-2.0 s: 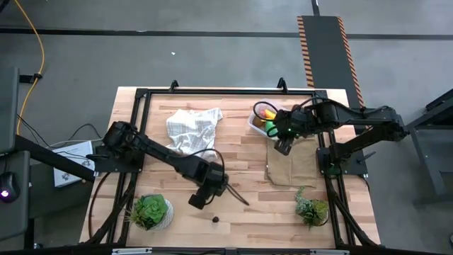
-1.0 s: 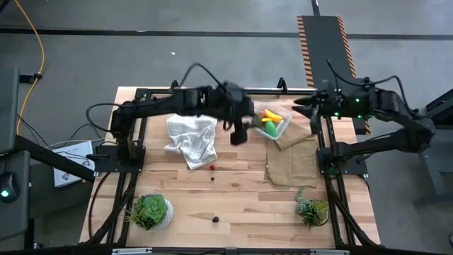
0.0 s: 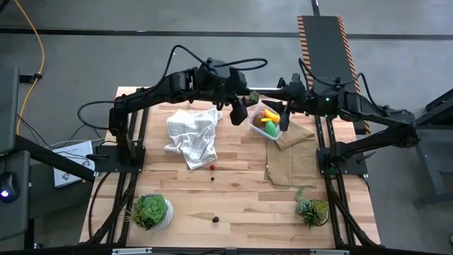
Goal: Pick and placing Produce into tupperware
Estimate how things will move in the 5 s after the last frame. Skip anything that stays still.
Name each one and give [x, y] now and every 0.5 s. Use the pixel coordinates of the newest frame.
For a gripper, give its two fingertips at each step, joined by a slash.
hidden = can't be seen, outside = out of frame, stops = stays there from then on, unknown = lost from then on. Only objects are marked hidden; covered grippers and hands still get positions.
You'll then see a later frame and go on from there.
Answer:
red strawberry with green leaves: [254, 98] [253, 98] [253, 99] [253, 100] [253, 101] [253, 101] [253, 102] [253, 102] [256, 101] [262, 98] [268, 97]
robot's left gripper: [255, 95]/[257, 102] [254, 95]/[256, 102] [254, 96]/[256, 104] [254, 98]/[256, 106] [254, 99]/[256, 106] [254, 100]/[256, 107] [254, 100]/[255, 107] [254, 101]/[255, 110] [243, 96]/[249, 111] [235, 102]/[240, 114] [221, 93]/[224, 103]
robot's right gripper: [262, 101]/[264, 95] [261, 101]/[263, 95] [257, 103]/[259, 97] [257, 102]/[259, 96] [256, 102]/[258, 95] [254, 102]/[255, 96] [255, 99]/[255, 99] [255, 99]/[255, 99] [255, 98]/[255, 98] [265, 91]/[265, 91] [264, 98]/[264, 98]

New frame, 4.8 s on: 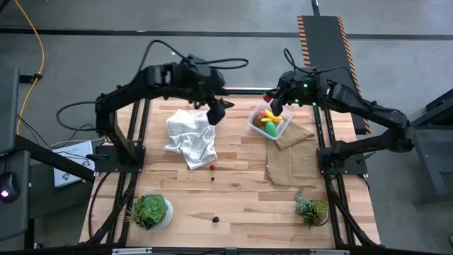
robot's left gripper: [230, 95]/[233, 104] [209, 95]/[212, 104] [197, 108]/[199, 114] [194, 116]/[197, 121] [194, 116]/[197, 121] [194, 116]/[197, 121] [193, 120]/[195, 126] [197, 138]/[198, 143] [201, 148]/[201, 154] [207, 156]/[207, 162] [209, 166]/[208, 172]
robot's right gripper: [266, 92]/[266, 92] [264, 105]/[264, 105] [271, 105]/[271, 105] [274, 112]/[274, 112] [279, 116]/[279, 116] [279, 117]/[279, 117] [276, 118]/[278, 117] [254, 131]/[254, 130] [253, 148]/[253, 146] [252, 152]/[253, 150] [254, 154]/[254, 152]

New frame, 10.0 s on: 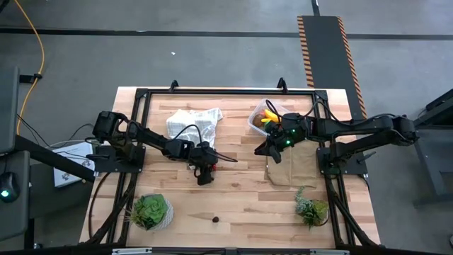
small red raspberry: [213, 168] hidden hidden hidden [223, 117] [227, 108] [232, 99] [235, 96] [237, 98] stops
robot's left gripper: [214, 167]/[215, 170] [218, 167]/[218, 170] [227, 161]/[227, 164] [236, 138]/[237, 141] [223, 117]/[224, 120] [232, 104]/[232, 107] [235, 95]/[236, 97] [236, 92]/[237, 93] [238, 97]/[239, 99] stops
robot's right gripper: [254, 153]/[254, 151] [254, 153]/[254, 151] [253, 148]/[253, 146] [266, 123]/[266, 121] [267, 121]/[267, 119] [262, 104]/[262, 102] [255, 97]/[254, 95] [249, 92]/[249, 86] [248, 91]/[247, 87] [243, 93]/[242, 88] [242, 93]/[242, 90]

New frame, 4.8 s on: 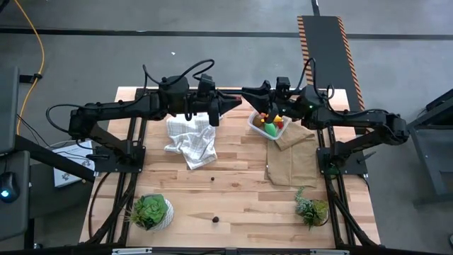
small red raspberry: [238, 98] [238, 98] [238, 98] [238, 99] [241, 94] [244, 90] [249, 94] [255, 103] [260, 110] stops
robot's left gripper: [241, 99]/[242, 101] [241, 99]/[242, 101] [241, 99]/[242, 101] [240, 97]/[242, 104] [229, 98]/[233, 106] [224, 113]/[226, 120] [214, 111]/[215, 117] [201, 110]/[203, 116] [193, 110]/[196, 117] stops
robot's right gripper: [242, 93]/[242, 89] [242, 93]/[242, 91] [242, 92]/[242, 92] [242, 91]/[242, 91] [244, 85]/[244, 85] [246, 81]/[246, 81] [251, 87]/[251, 87] [254, 96]/[254, 96] [264, 106]/[264, 106] [275, 113]/[275, 113] [278, 116]/[278, 116]

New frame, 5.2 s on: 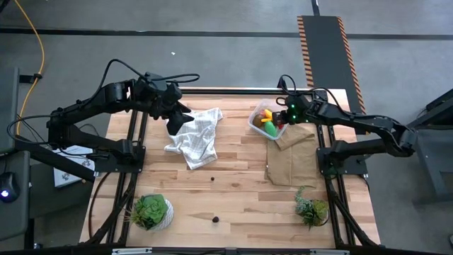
robot's left gripper: [191, 112]/[194, 119] [187, 130]/[186, 138] [188, 148]/[185, 155] [192, 160]/[187, 168] [205, 158]/[204, 165] [199, 164]/[199, 169] [193, 158]/[194, 163] [197, 159]/[198, 164] [204, 166]/[205, 171] [208, 170]/[208, 175] [208, 172]/[208, 177]
robot's right gripper: [277, 117]/[278, 117] [262, 112]/[264, 111] [252, 131]/[252, 130] [250, 138]/[251, 137] [250, 145]/[251, 143] [251, 139]/[253, 137] [252, 133]/[254, 132] [251, 136]/[253, 134] [252, 137]/[253, 134] [252, 141]/[253, 139] [253, 141]/[254, 139]

